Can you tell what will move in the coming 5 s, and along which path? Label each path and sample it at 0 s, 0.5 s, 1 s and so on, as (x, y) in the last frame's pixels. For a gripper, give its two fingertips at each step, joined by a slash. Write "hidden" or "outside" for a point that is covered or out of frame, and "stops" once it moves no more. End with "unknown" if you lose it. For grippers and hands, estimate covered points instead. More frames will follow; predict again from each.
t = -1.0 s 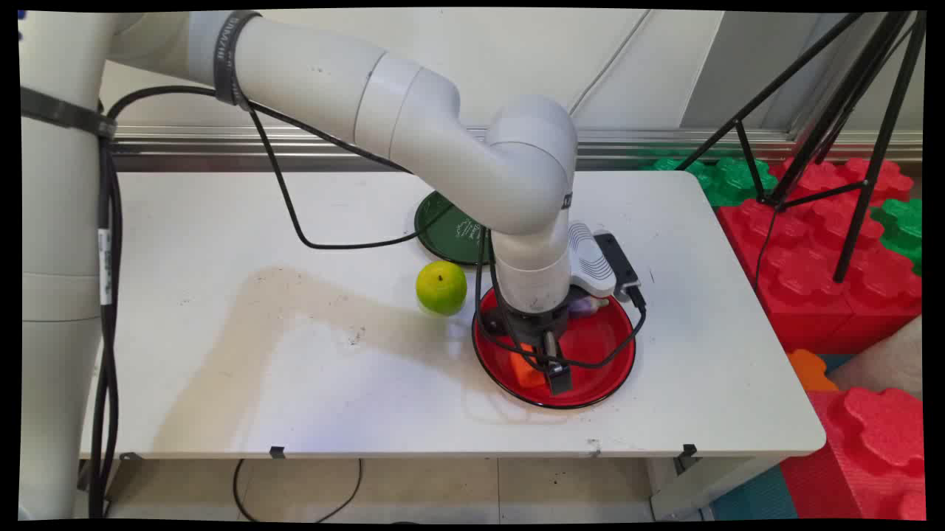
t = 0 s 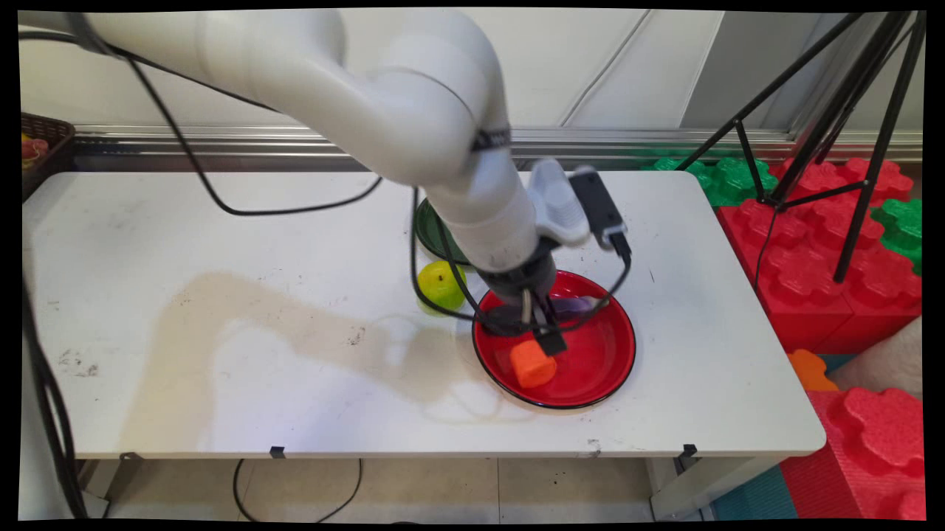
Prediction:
purple eggplant: (540, 314) (540, 314) (540, 314) (540, 314) (540, 314) (540, 314) (541, 314) (543, 314) (541, 282) (516, 246) (458, 218)
robot gripper: (555, 353)/(537, 313) (557, 316)/(541, 278) (558, 305)/(544, 268) (562, 315)/(548, 277) (563, 323)/(549, 285) (563, 333)/(550, 292) (563, 335)/(551, 298) (560, 324)/(554, 302) (559, 289)/(552, 269) (533, 249)/(526, 231) (473, 215)/(464, 200)

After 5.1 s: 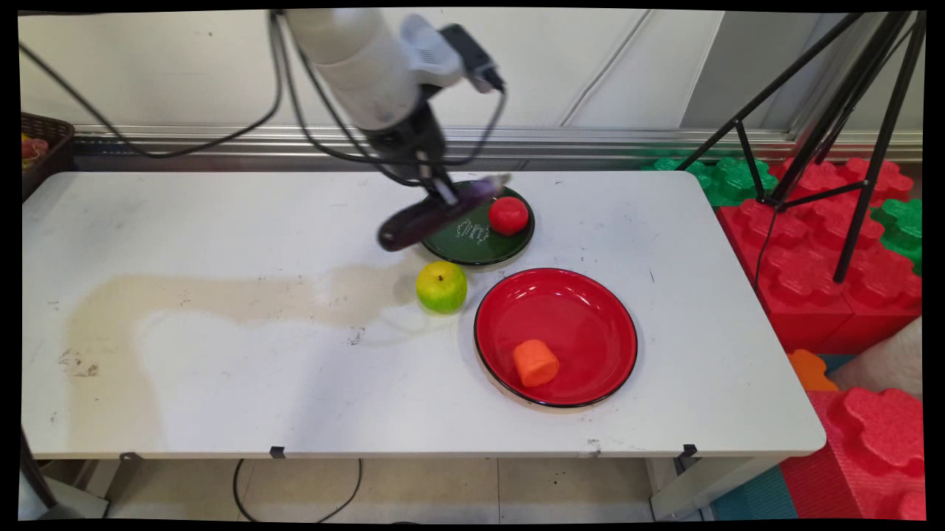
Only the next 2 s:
purple eggplant: (439, 212) (379, 210) (352, 215) (349, 228) (353, 237)
robot gripper: (453, 208)/(443, 193) (396, 204)/(384, 192) (371, 207)/(357, 196) (368, 219)/(353, 209) (371, 229)/(356, 220)

